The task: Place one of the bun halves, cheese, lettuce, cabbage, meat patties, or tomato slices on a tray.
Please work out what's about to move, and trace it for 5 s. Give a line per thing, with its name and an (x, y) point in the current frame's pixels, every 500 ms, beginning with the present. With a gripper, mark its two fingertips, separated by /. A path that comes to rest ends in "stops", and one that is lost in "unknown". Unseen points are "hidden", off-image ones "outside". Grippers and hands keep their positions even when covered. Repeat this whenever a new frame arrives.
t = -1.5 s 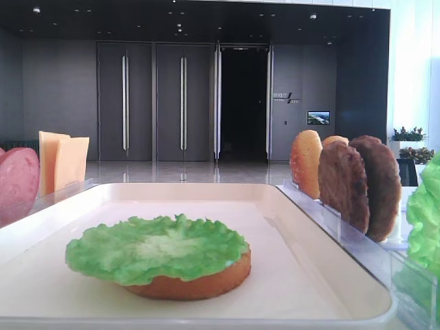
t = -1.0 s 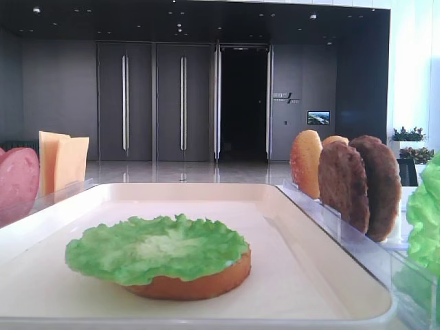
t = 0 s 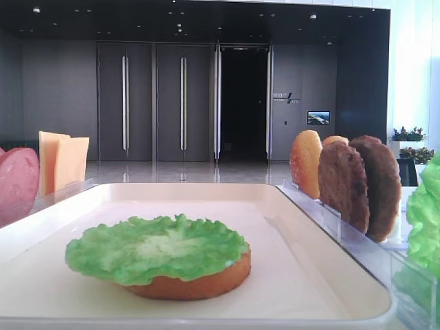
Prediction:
black robot gripper: outside outside outside outside outside outside (27, 58)/(0, 60) (43, 81)/(0, 84) (63, 107)/(0, 110) (72, 126)/(1, 129) (80, 142)/(2, 146)

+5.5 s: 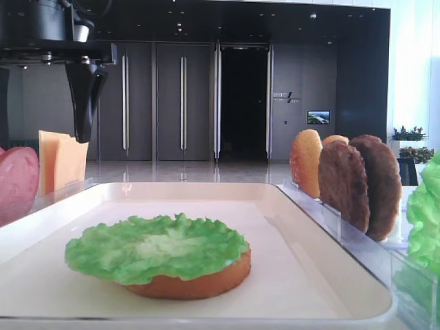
red tomato slice: (14, 188) (14, 188) (14, 188) (14, 188) (14, 188) (14, 188) (15, 186) (16, 184) (16, 181) (17, 153) (17, 124)
black robot gripper: (82, 142)/(4, 146) (83, 142)/(5, 147) (78, 155)/(0, 157) (66, 175)/(0, 174) (70, 166)/(0, 166) (70, 167)/(0, 167) (57, 160)/(4, 160) (44, 154)/(7, 153) (30, 147)/(11, 146) (27, 115)/(8, 113) (23, 84)/(4, 81)

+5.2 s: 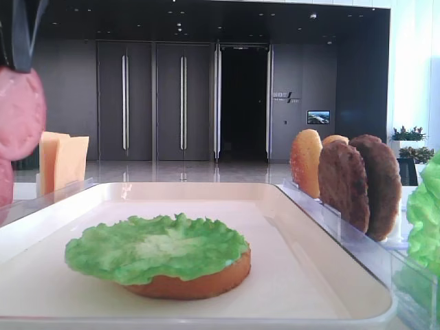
red tomato slice: (17, 112) (22, 95) (27, 78) (128, 57) (202, 62) (194, 128) (188, 160) (188, 181) (188, 186) stops
black robot gripper: (22, 71)/(3, 68) (19, 46)/(1, 49) (16, 21)/(0, 30) (108, 9)/(90, 17) (175, 17)/(156, 28) (167, 75)/(147, 97) (163, 111)/(145, 131) (162, 131)/(145, 152) (162, 136)/(144, 157) stops

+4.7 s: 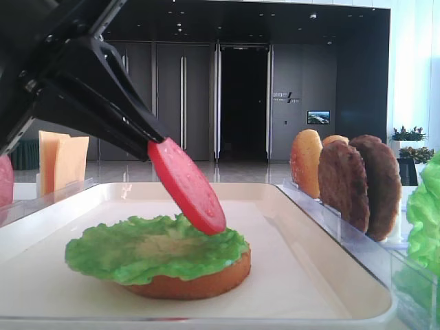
red tomato slice: (187, 186) (192, 184) (193, 184) (190, 186) (190, 186) (190, 192) (190, 198) (190, 204) (193, 210) (195, 216) (192, 218)
green lettuce leaf: (157, 249) (157, 249) (157, 249) (157, 249) (157, 249) (161, 249) (165, 250) (170, 251) (177, 252) (184, 254) (184, 254)
flat brown bun half: (182, 270) (182, 270) (182, 270) (182, 270) (182, 270) (186, 270) (191, 270) (196, 271) (204, 272) (212, 274) (212, 274)
black robot gripper: (162, 137)/(144, 157) (165, 137)/(149, 157) (166, 138)/(150, 159) (164, 141)/(149, 161) (164, 141)/(148, 162) (163, 148)/(147, 168) (162, 156)/(146, 176) (160, 164)/(144, 184) (160, 173)/(143, 193) (160, 181)/(142, 202) (162, 178)/(133, 209)

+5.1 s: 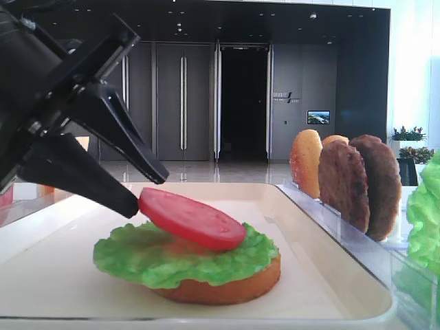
red tomato slice: (192, 219) (190, 224) (187, 229) (186, 233) stops
black robot gripper: (162, 178)/(132, 210) (171, 166)/(129, 215) (180, 154)/(126, 220) (185, 136)/(122, 209) (173, 90)/(115, 139) (160, 44)/(108, 69) outside outside outside outside outside

